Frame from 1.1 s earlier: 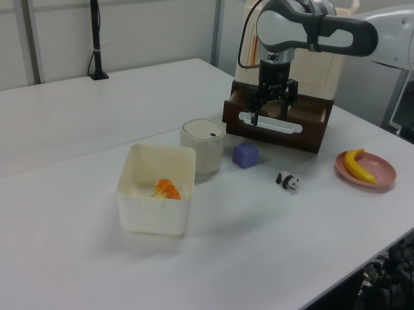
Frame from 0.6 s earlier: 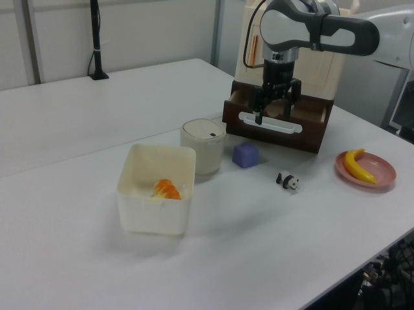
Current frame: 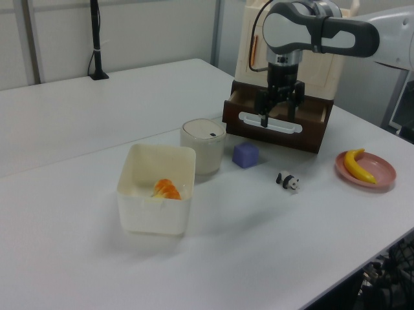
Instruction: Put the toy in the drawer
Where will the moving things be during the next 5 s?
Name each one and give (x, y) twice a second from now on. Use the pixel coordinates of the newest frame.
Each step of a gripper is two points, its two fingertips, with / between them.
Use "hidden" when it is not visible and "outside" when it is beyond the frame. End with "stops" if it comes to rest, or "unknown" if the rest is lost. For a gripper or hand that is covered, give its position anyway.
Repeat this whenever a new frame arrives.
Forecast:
black and white toy panda: (288, 180) (288, 180) (288, 180) (288, 180) (288, 180) (286, 176) (278, 156) (271, 123) (278, 94) (281, 102) (281, 114)
gripper: (289, 119)/(264, 125) (315, 136)/(294, 147) (311, 154)/(291, 166) (304, 164)/(284, 175) (301, 171)/(285, 181) (295, 179)/(287, 183) (283, 152)/(274, 156) (275, 123)/(266, 124) (285, 92)/(275, 92) (282, 108)/(273, 108) (301, 108)/(277, 109)

